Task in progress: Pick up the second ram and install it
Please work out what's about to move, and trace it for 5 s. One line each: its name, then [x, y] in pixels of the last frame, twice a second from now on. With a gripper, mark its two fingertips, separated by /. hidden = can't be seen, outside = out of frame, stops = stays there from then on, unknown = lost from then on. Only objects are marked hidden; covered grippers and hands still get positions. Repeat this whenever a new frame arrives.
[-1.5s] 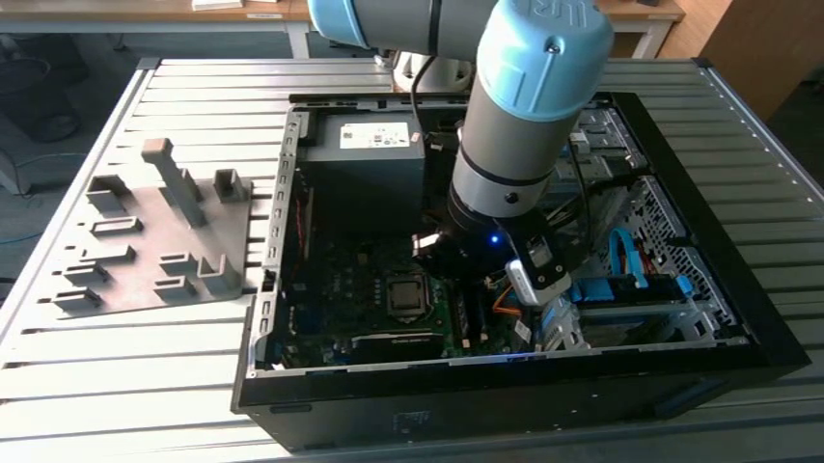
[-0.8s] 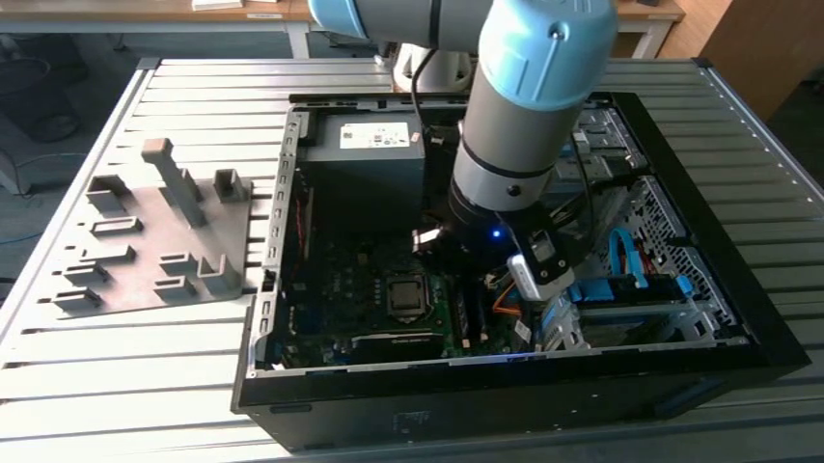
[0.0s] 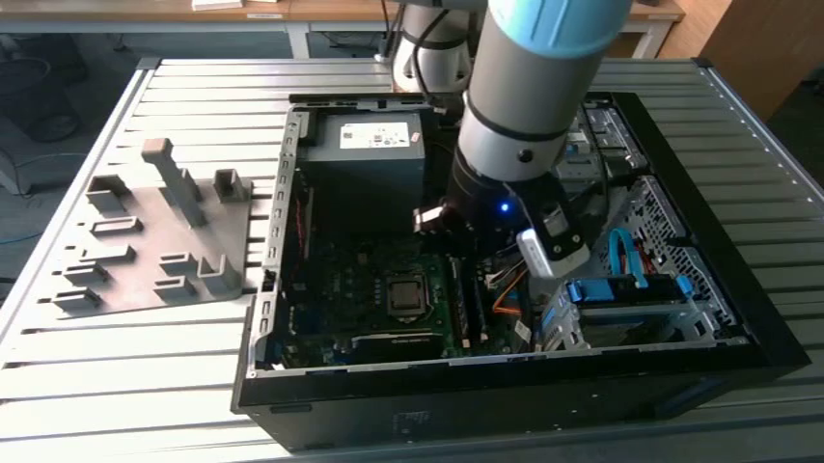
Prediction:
gripper: [469, 271]/[459, 271] [466, 261]/[466, 261] [468, 256]/[467, 256] [467, 256]/[467, 256] [467, 256]/[467, 256] [467, 255]/[467, 255] [464, 248]/[464, 248] [461, 238]/[461, 238] [459, 235]/[459, 235] [458, 239]/[457, 239] [457, 242]/[456, 242]

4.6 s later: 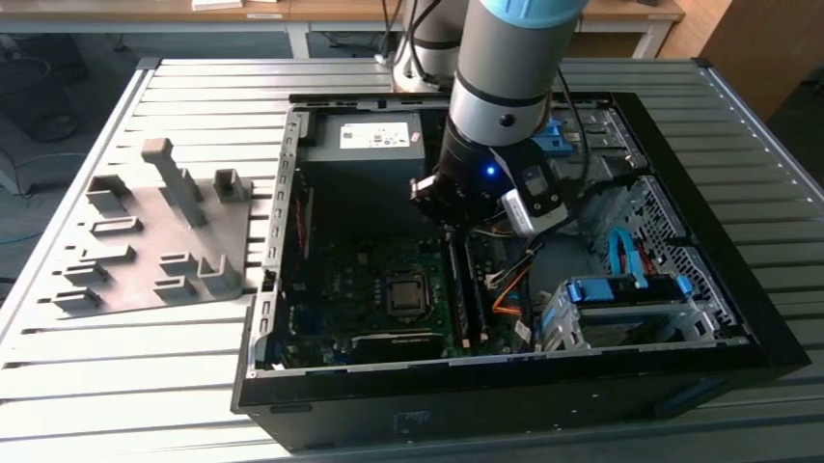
gripper: [457, 239]/[457, 239] [456, 243]/[456, 243] [455, 246]/[455, 246] [454, 248]/[454, 248] [455, 246]/[455, 246] [456, 242]/[456, 242] [457, 251]/[457, 251] [459, 264]/[459, 264] [461, 278]/[460, 278] [462, 293]/[462, 293] [462, 302]/[462, 302]

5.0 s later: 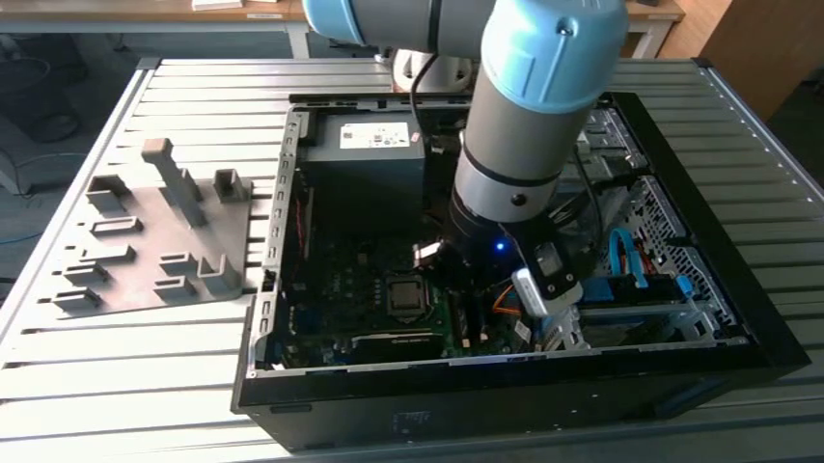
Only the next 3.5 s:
gripper: [462, 302]/[462, 302] [462, 307]/[462, 307] [463, 308]/[463, 308] [465, 300]/[465, 300] [467, 294]/[467, 294] [465, 279]/[465, 279] [463, 263]/[462, 263] [464, 252]/[464, 252]

